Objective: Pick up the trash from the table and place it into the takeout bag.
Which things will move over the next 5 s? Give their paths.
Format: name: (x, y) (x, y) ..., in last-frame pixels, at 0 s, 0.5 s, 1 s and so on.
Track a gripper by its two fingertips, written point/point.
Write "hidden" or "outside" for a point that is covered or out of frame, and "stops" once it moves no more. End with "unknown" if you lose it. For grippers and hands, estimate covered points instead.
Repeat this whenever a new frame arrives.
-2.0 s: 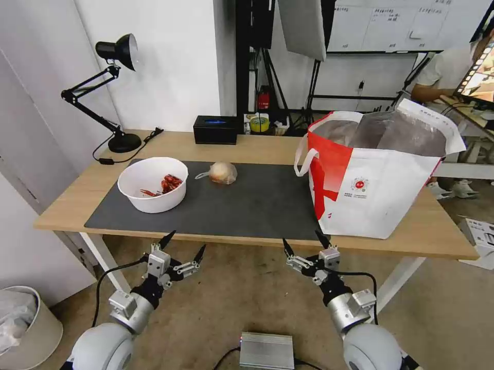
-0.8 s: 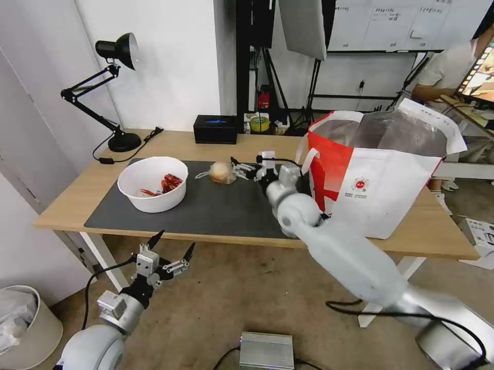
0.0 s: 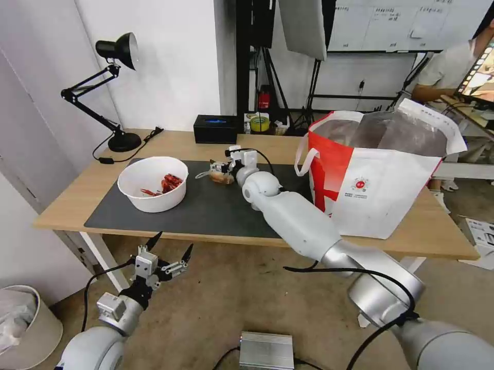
plastic-wrapped bun: (222, 173) (222, 173) (222, 173) (222, 173) (221, 173) (221, 168) (248, 162) (298, 138) (369, 118) (383, 120) hidden
robot's left gripper: (160, 234)/(192, 246) (161, 234)/(193, 246) (165, 235)/(197, 247) (166, 236)/(198, 248) (167, 237)/(199, 249) (165, 236)/(197, 248) (167, 234)/(199, 246) (171, 234)/(203, 246) (176, 234)/(208, 247) (172, 233)/(205, 245) (172, 233)/(205, 245)
robot's right gripper: (237, 156)/(211, 160) (236, 166)/(212, 171) (237, 167)/(214, 172) (235, 167)/(212, 172) (227, 170)/(217, 173) (222, 167)/(221, 167) (250, 164)/(250, 164) (298, 132)/(298, 133) (377, 114)/(376, 114) (389, 122)/(383, 122) (398, 128)/(370, 128)

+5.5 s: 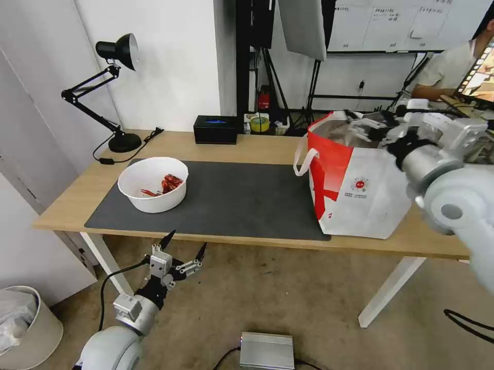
robot's left gripper: (173, 232)/(206, 244) (170, 231)/(203, 242) (169, 232)/(202, 244) (168, 233)/(201, 244) (166, 233)/(199, 245) (151, 205)/(184, 217) (129, 173)/(164, 185) (101, 165)/(135, 172) (100, 179)/(131, 178) (105, 182)/(134, 178) (105, 190)/(134, 184)
robot's right gripper: (379, 112)/(342, 112) (324, 151)/(292, 159) (331, 199)/(298, 207) (333, 217)/(300, 224) (333, 223)/(301, 229) stops

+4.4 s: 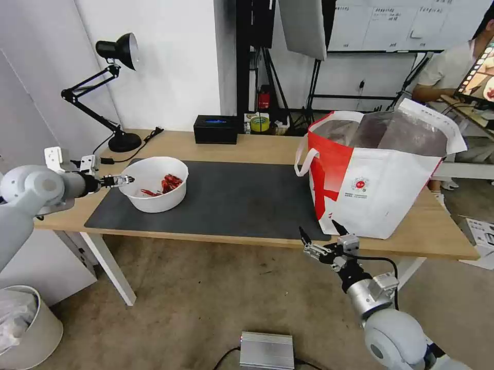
white bowl with crayfish shells: (153, 184) (153, 184) (154, 184) (155, 186) (158, 182) (175, 159) (213, 133) (256, 106) (300, 85) (332, 84) (355, 98)
robot's left gripper: (105, 182)/(134, 178) (105, 188)/(134, 183) (112, 191)/(134, 187) (127, 190)/(132, 190) (131, 182)/(131, 182) (148, 148)/(148, 148) (183, 125)/(183, 125) (222, 90)/(222, 90) (264, 79)/(264, 79) (295, 78)/(295, 78) (318, 91)/(318, 91)

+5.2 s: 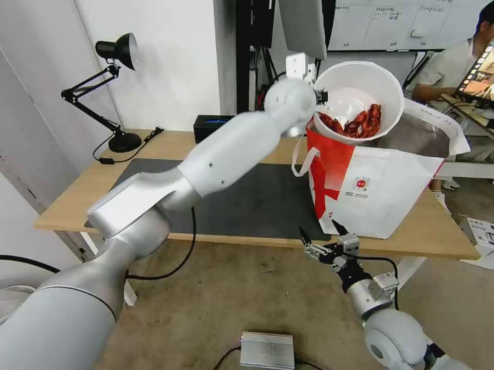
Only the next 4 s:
white bowl with crayfish shells: (358, 103) (355, 125) (346, 150) (344, 156) stops
robot's left gripper: (317, 99)/(318, 99) (318, 113)/(319, 113) (312, 113)/(335, 115) (268, 92)/(303, 98) (188, 136)/(219, 142) (150, 172)/(182, 174) (133, 216)/(167, 217) (132, 219)/(166, 220) unknown

